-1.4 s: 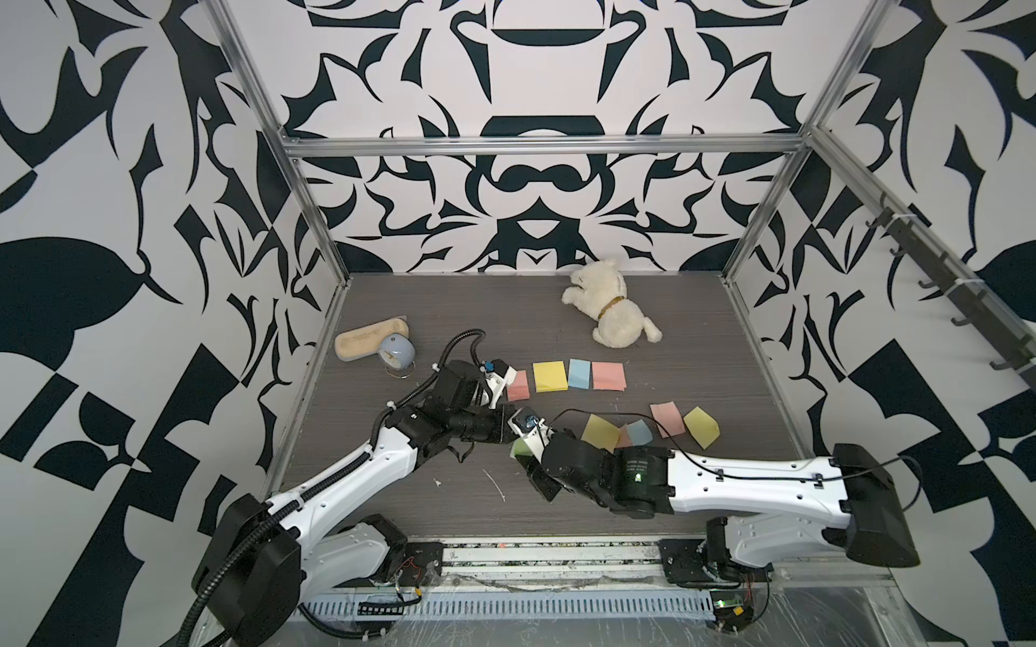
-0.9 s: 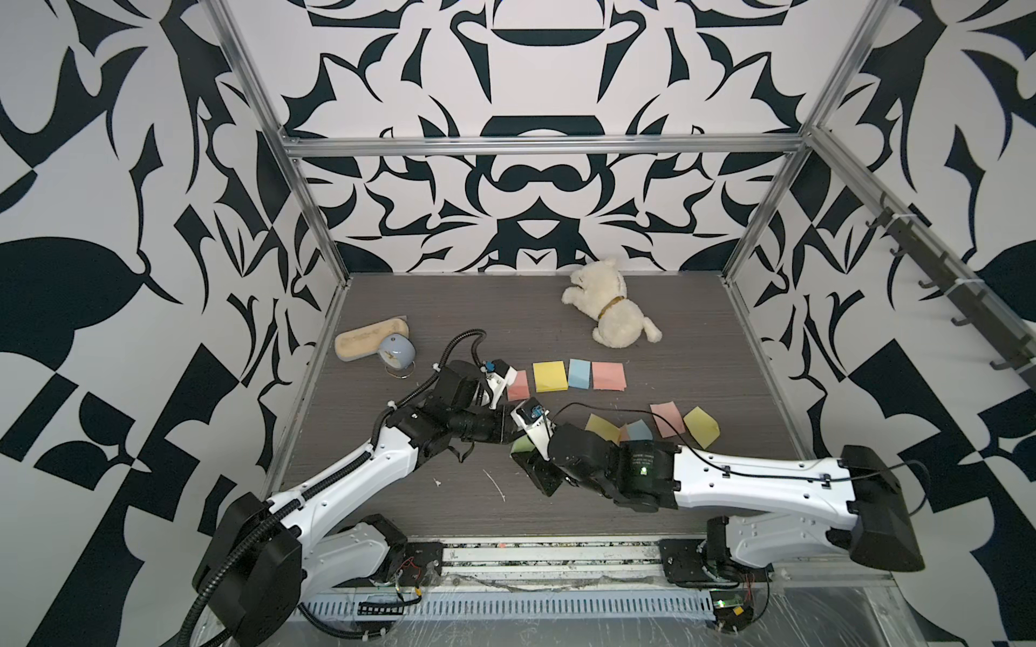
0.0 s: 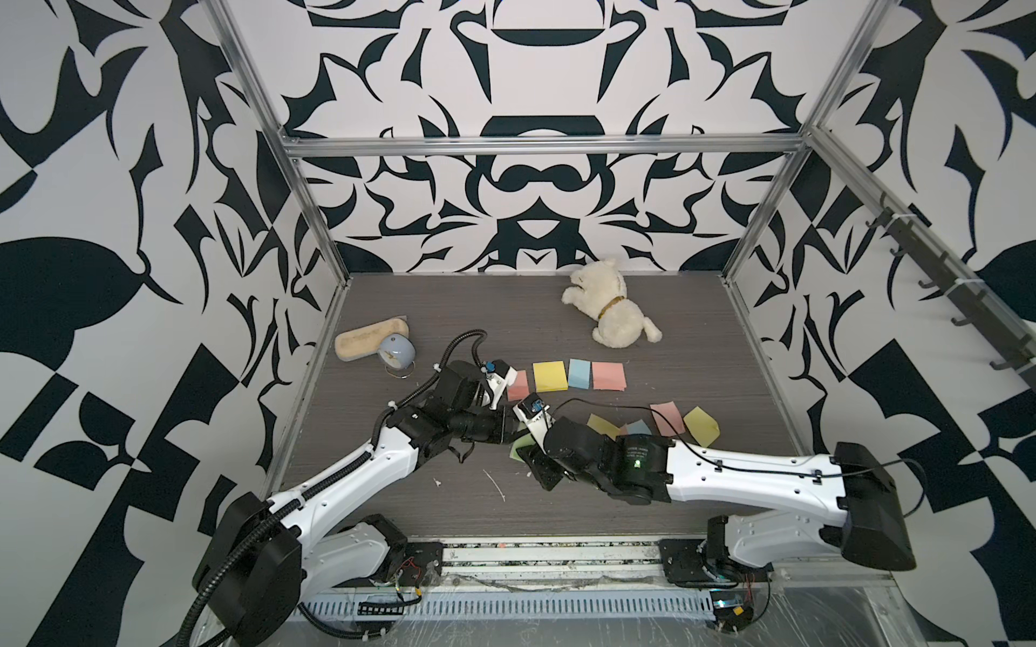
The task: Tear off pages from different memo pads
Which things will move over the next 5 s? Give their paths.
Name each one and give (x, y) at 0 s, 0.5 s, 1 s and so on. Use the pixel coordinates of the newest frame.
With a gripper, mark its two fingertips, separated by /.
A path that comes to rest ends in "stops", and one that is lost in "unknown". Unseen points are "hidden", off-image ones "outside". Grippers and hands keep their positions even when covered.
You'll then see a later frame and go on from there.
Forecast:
green memo pad: (524, 448) (523, 450) (523, 450) (523, 450) (510, 453) (524, 432) (529, 417) (533, 408) (536, 409) (496, 401) (451, 403)
green memo page: (524, 448) (523, 450) (523, 450) (523, 450) (510, 453) (524, 432) (529, 417) (536, 406) (557, 388) hidden (575, 453)
robot's left gripper: (532, 427)/(533, 428) (531, 428)/(532, 429) (531, 429)/(532, 429) (531, 429)/(532, 429) (515, 413)/(530, 414) (505, 419)/(525, 423) (519, 426)/(525, 428) (525, 418)/(526, 418) (525, 419)/(526, 420) (478, 403)/(479, 403) (448, 413)/(449, 412)
robot's right gripper: (518, 451)/(532, 438) (519, 451)/(527, 443) (520, 450)/(520, 450) (523, 448)/(525, 446) (529, 438)/(529, 438) (541, 415)/(541, 415) (538, 410)/(538, 410) (549, 396)/(549, 396) (575, 383)/(575, 383) (588, 396)/(588, 396) (563, 452)/(568, 448)

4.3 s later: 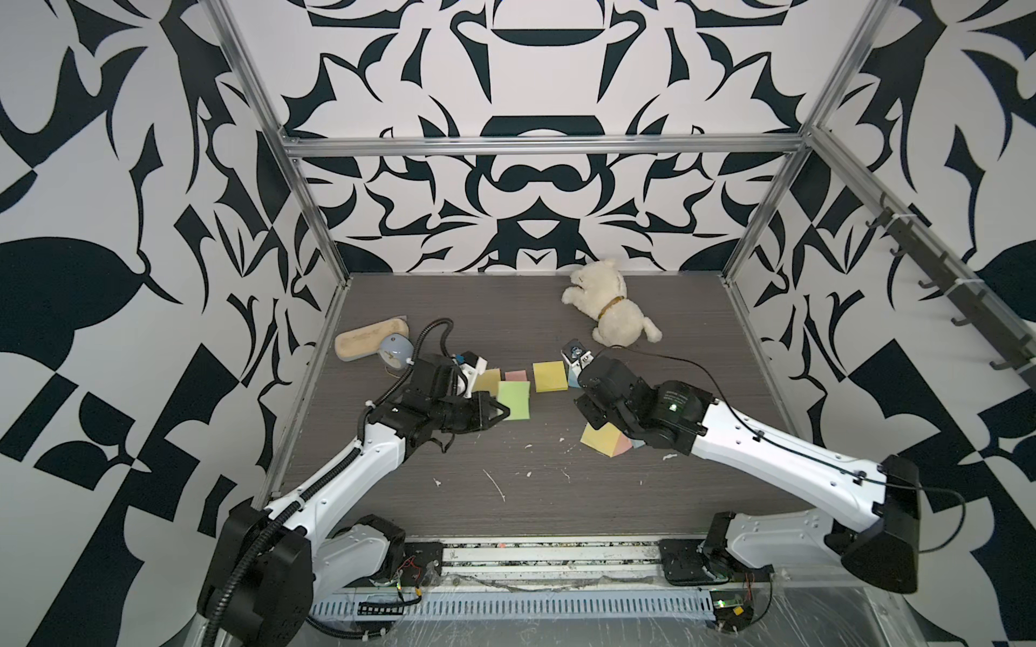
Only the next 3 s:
green memo pad: (513, 400) (462, 404) (445, 397) stops
robot's left gripper: (507, 412)/(508, 412) (452, 416)/(454, 415) (436, 406)/(441, 403) (417, 386)/(442, 381) (370, 388)/(412, 378) (361, 384)/(401, 373) (364, 373)/(404, 363)
robot's right gripper: (588, 383)/(588, 383) (570, 444)/(570, 444) (556, 447)/(572, 435) (602, 392)/(622, 386) (688, 390)/(715, 393) (684, 385)/(710, 388) (670, 376)/(697, 379)

